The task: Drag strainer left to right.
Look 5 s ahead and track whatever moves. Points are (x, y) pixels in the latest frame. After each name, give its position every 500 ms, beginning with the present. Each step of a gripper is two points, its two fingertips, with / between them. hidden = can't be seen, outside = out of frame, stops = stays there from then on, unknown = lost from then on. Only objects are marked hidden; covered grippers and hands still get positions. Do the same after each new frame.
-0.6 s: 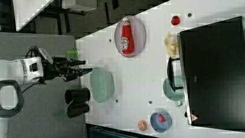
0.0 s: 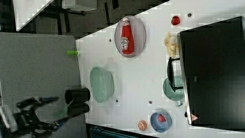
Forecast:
green oval strainer: (102, 85) (102, 85) (102, 85) (102, 85) (104, 85) (107, 84) (116, 82) (126, 80) (134, 79) (142, 79) (147, 79)
black robot gripper: (59, 98)/(69, 118) (74, 95)/(80, 112) (89, 91)/(92, 105) (97, 86)/(99, 99) (103, 81)/(104, 95) (109, 77)/(110, 91) (121, 74)/(121, 90) (132, 71)/(133, 88) (141, 70)/(142, 87) (149, 69)/(150, 87) (141, 71)/(144, 89)

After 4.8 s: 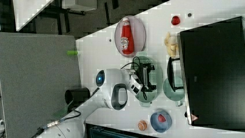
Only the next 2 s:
black robot gripper: (154, 69)/(155, 87) (122, 73)/(127, 91) (90, 78)/(98, 95) (76, 81)/(86, 98) (86, 82)/(94, 99)

